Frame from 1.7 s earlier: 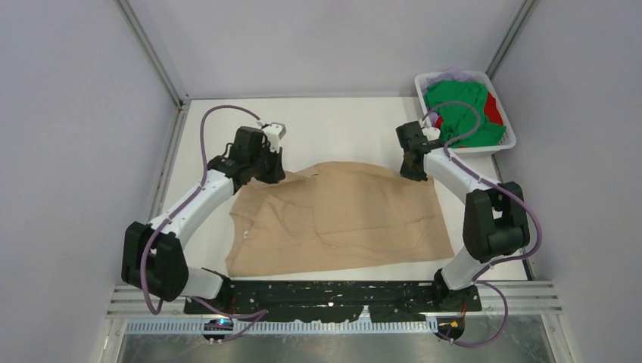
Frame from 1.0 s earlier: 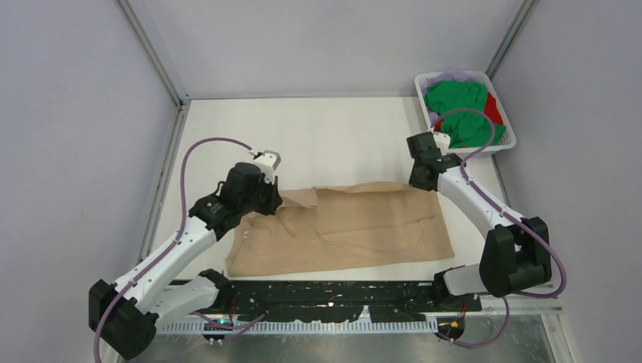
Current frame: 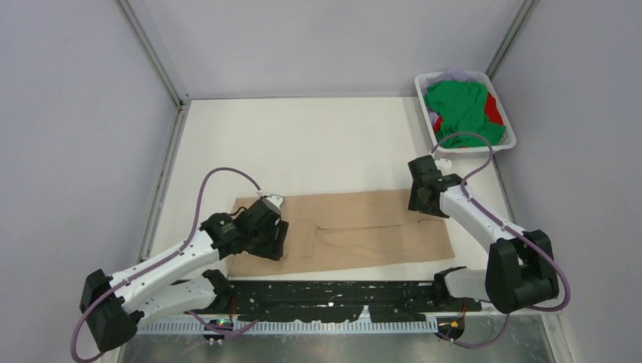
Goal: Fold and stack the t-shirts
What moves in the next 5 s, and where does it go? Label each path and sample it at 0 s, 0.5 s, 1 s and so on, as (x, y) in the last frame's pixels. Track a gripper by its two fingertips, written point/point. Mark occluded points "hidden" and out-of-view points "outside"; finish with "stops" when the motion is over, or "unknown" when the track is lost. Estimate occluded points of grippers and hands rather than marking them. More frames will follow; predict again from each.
tan t-shirt: (339, 233) (339, 233) (339, 233) (338, 233) (337, 234) (337, 235) (329, 217) (327, 208) (335, 198) (340, 192) (340, 192)
robot's left gripper: (263, 248)/(281, 253) (277, 235)/(305, 240) (268, 260)/(297, 264) (263, 256)/(291, 258) (284, 257)/(311, 260) (280, 260)/(308, 262) (262, 214)/(287, 202) (299, 145)/(315, 127) (343, 133)/(353, 112) (355, 126)/(363, 106) (330, 119)/(351, 111)
robot's right gripper: (419, 209)/(441, 214) (413, 193)/(442, 204) (390, 201)/(417, 208) (393, 200)/(420, 207) (393, 200)/(420, 207) (392, 201)/(420, 208) (382, 202)/(408, 209) (351, 215)/(375, 217) (338, 247)/(359, 241) (342, 250)/(364, 241) (358, 223)/(384, 219)

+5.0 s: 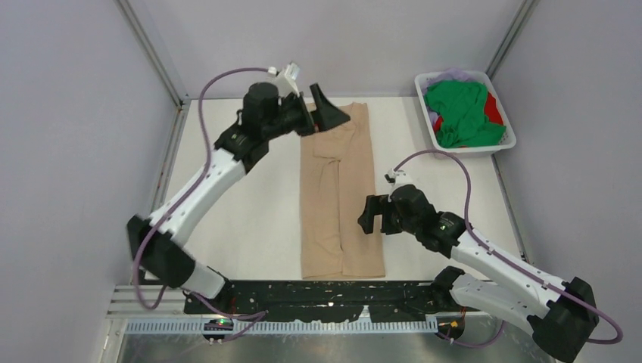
tan t-shirt: (340, 192) (340, 192) (340, 192) (340, 192) (340, 191) (338, 175) (338, 162) (338, 157) stops
robot's left gripper: (327, 123)/(348, 117) (286, 263)/(310, 265) (297, 276)/(311, 276) (307, 275)/(308, 275) (310, 268)/(311, 268) (311, 231)/(311, 231) (309, 184)/(310, 183) (307, 165)/(308, 165) (300, 164)/(316, 157) (290, 181)/(312, 172) (293, 209)/(309, 203)
robot's right gripper: (359, 223)/(385, 220) (368, 258)/(393, 254) (372, 270)/(389, 268) (377, 275)/(384, 274) (373, 268)/(374, 267) (367, 234)/(369, 234) (370, 183)/(372, 184) (366, 165)/(367, 166) (362, 159)/(371, 163) (361, 164)/(383, 174) (368, 201)/(384, 207)

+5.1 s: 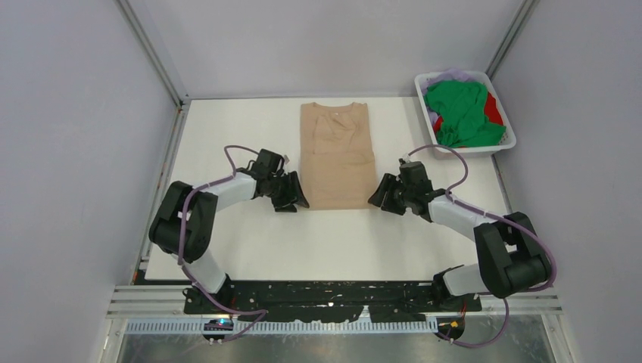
tan t-shirt: (338, 156) (338, 159) (336, 172) (332, 193) (329, 187) (329, 183) (331, 182) (332, 181) (332, 180) (332, 180) (323, 176)
robot's left gripper: (297, 210)/(308, 205) (306, 207)/(307, 207) (298, 230)/(299, 229) (289, 229)/(290, 229) (283, 190)/(284, 190) (289, 162)/(290, 162) (294, 155)/(295, 155) (291, 157)/(303, 153) (287, 168)/(309, 161) (298, 181)/(308, 178) (294, 169)/(295, 169)
robot's right gripper: (369, 202)/(381, 207) (369, 206)/(371, 207) (370, 228)/(372, 229) (372, 223)/(373, 223) (368, 194)/(369, 194) (370, 170)/(371, 170) (367, 160)/(369, 160) (366, 155)/(371, 159) (365, 152)/(384, 163) (370, 159)/(389, 168) (373, 161)/(394, 168)

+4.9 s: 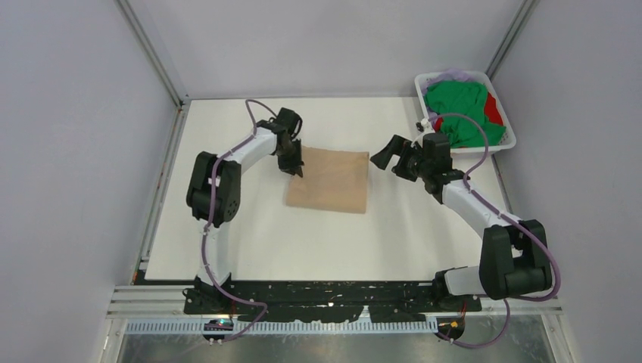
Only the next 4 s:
tan t-shirt: (329, 180) (278, 151) (238, 136) (234, 138) (234, 138) (230, 138) (225, 135) (219, 132) (219, 132)
robot's left gripper: (299, 175)/(300, 175) (249, 136)/(250, 136) (205, 121)/(206, 121) (194, 122)/(216, 118) (216, 124)/(239, 115) (257, 134)/(277, 122) (255, 137)/(269, 119) (251, 127)/(263, 109) (260, 139)/(285, 132)
robot's right gripper: (372, 160)/(392, 168) (384, 160)/(407, 167) (395, 161)/(421, 170) (399, 164)/(426, 172) (398, 164)/(424, 173) (396, 162)/(421, 170) (397, 162)/(423, 170) (399, 165)/(425, 173) (406, 166)/(433, 174)

